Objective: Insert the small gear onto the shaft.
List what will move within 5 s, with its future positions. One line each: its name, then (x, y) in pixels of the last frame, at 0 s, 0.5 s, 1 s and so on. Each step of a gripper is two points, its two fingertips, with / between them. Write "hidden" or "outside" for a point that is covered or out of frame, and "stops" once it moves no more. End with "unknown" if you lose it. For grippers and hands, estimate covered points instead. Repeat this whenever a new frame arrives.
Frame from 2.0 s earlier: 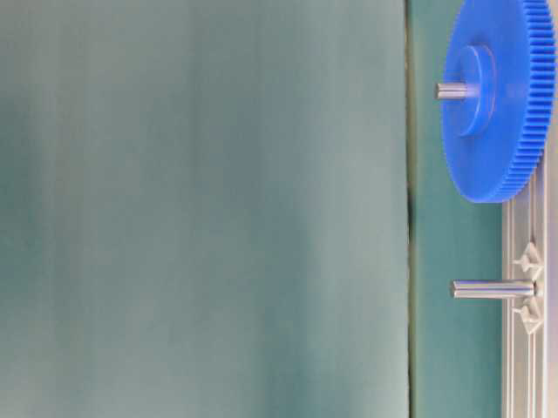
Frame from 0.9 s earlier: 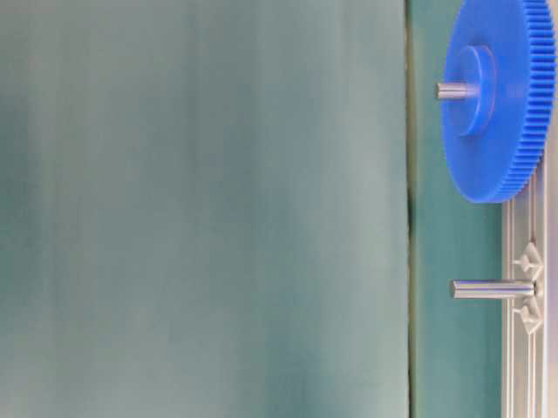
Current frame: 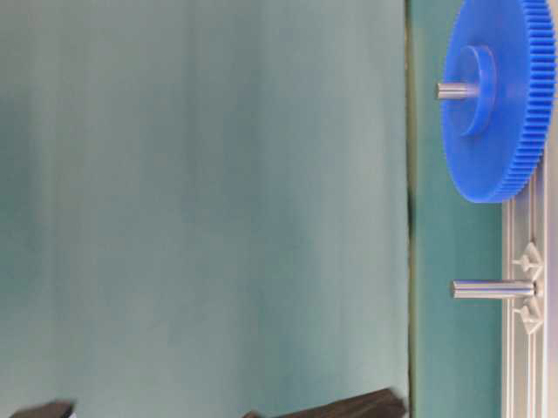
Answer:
black robot gripper: (405, 409)/(398, 401) (500, 385)/(492, 376) outside outside outside outside outside outside outside outside outside

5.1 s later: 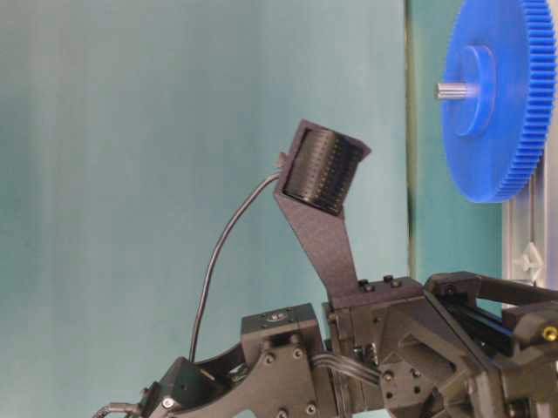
small blue gear: hidden hidden hidden hidden hidden hidden (492, 317) (388, 298) (359, 295) (397, 289) (430, 290)
black robot gripper: outside outside outside outside outside outside (483, 329)/(457, 303) (379, 305)/(363, 286) (351, 299)/(339, 283) (390, 291)/(376, 280) (426, 290)/(410, 280)

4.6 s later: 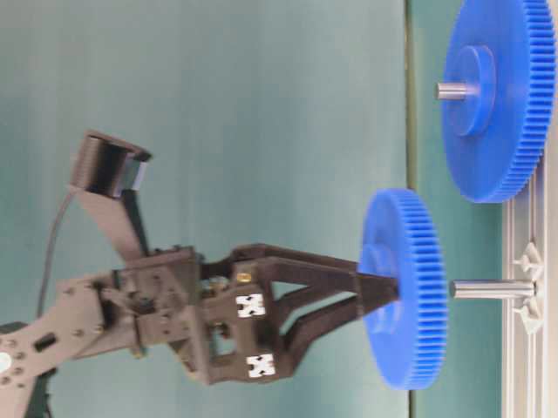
small blue gear: (405, 288) (435, 290) (454, 291) (454, 291) (454, 291) (499, 291) (513, 291) stops
black robot gripper: (398, 289)/(384, 280) (431, 290)/(415, 281) (452, 290)/(434, 281) (452, 289)/(434, 281) (452, 289)/(434, 281) (484, 322)/(449, 304) (494, 331)/(453, 311) (438, 327)/(407, 309) (367, 321)/(348, 306) (297, 316)/(290, 304) (307, 318)/(300, 305)

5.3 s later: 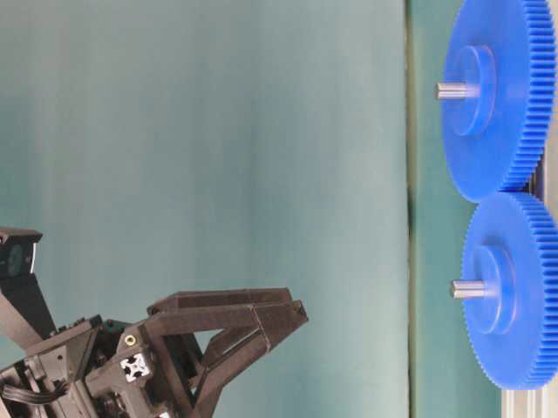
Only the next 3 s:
black robot gripper: (307, 318)/(300, 305) (307, 318)/(300, 305) (309, 314)/(302, 301) (311, 309)/(304, 298) (312, 307)/(306, 295) (318, 311)/(312, 299) (320, 312)/(314, 299)

